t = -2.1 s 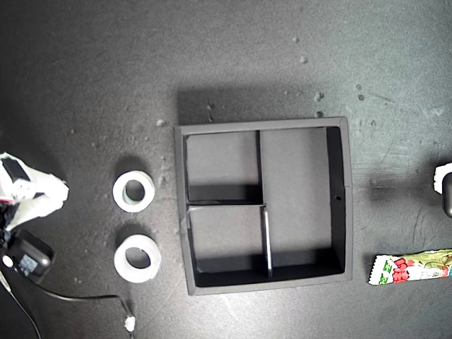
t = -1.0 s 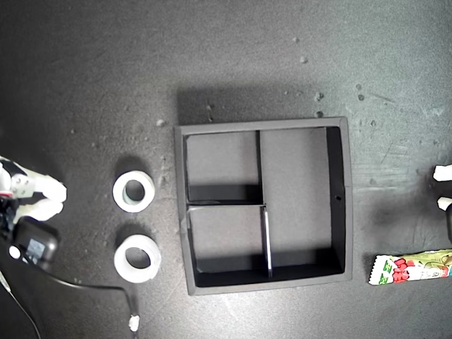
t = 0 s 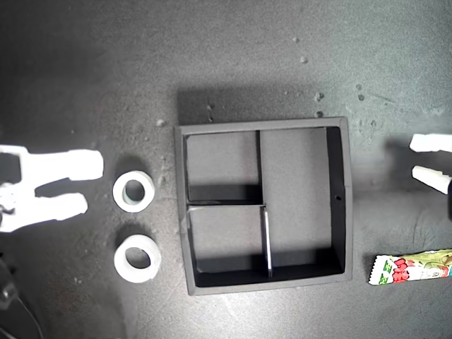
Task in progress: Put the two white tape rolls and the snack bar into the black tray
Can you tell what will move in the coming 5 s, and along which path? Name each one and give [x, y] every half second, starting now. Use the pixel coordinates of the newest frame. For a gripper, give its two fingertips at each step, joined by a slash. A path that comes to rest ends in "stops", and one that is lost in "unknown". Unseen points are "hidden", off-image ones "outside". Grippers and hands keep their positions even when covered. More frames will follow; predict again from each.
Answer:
white tape roll with green core: [133, 191] [133, 191] [133, 191] [135, 185] [133, 181] [132, 181] [172, 201] [210, 233] [219, 253] [215, 256] [215, 256]
green wrapped snack bar: [436, 264] [436, 264] [436, 264] [436, 264] [436, 264] [436, 264] [436, 264] [436, 264] [440, 269] [437, 252] [428, 218]
robot's left gripper: [93, 199]/[107, 176] [98, 224]/[121, 209] [100, 222]/[124, 208] [106, 218]/[129, 203] [103, 204]/[125, 188] [120, 187]/[122, 185] [147, 192]/[148, 190] [212, 259]/[215, 258] [198, 271]/[207, 266] [198, 251]/[221, 235] [117, 248]/[135, 231]
robot's right gripper: [416, 179]/[416, 165] [436, 190]/[433, 169] [432, 185]/[434, 160] [432, 208]/[428, 182] [433, 214]/[428, 188] [429, 254]/[416, 240] [424, 317]/[409, 291] [439, 293]/[440, 264] [439, 272]/[439, 267] outside [451, 223]/outside

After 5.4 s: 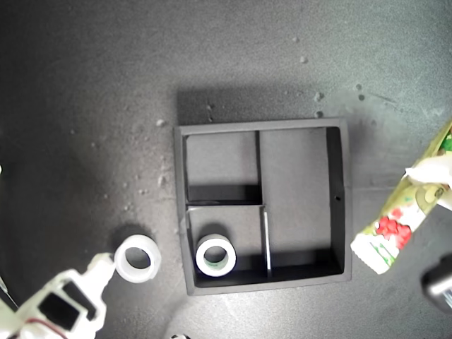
white tape roll: [138, 258] [138, 258] [139, 256] [143, 255] [143, 253] [173, 228] [200, 190] [221, 172] [229, 179] stops
green wrapped snack bar: [420, 191] [365, 205] [360, 211] [343, 206] [316, 193] [311, 197] stops
robot's left gripper: [73, 284]/[90, 269] [91, 283]/[108, 266] [114, 279]/[131, 262] [127, 269]/[136, 259] [108, 272]/[110, 270] [136, 238]/[137, 237] [178, 203]/[180, 201] [198, 195]/[206, 188] [161, 200]/[166, 194] [73, 168]/[73, 167] [69, 167]/[69, 167]
robot's right gripper: [417, 194]/[416, 192] [359, 218]/[358, 217] [353, 224]/[352, 223] [336, 218]/[335, 217] [310, 197]/[308, 196] [321, 206]/[286, 186] [348, 218]/[304, 191] [347, 209]/[332, 187] [374, 196]/[374, 196] outside [439, 168]/[439, 168]

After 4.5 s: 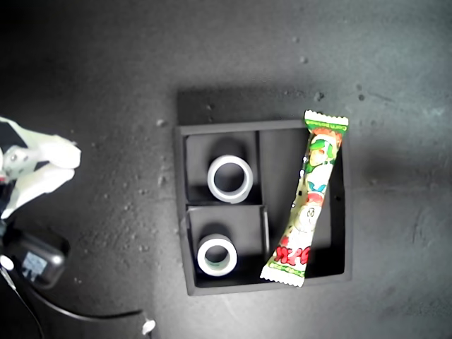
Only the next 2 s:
robot's left gripper: [73, 168]/[73, 167] [69, 167]/[69, 167] [77, 169]/[77, 168] [66, 169]/[67, 166] [62, 169]/[63, 165]
robot's right gripper: outside [439, 168]/[439, 168] [432, 169]/[432, 169] [442, 171]/[441, 170] [450, 168]/[450, 167]

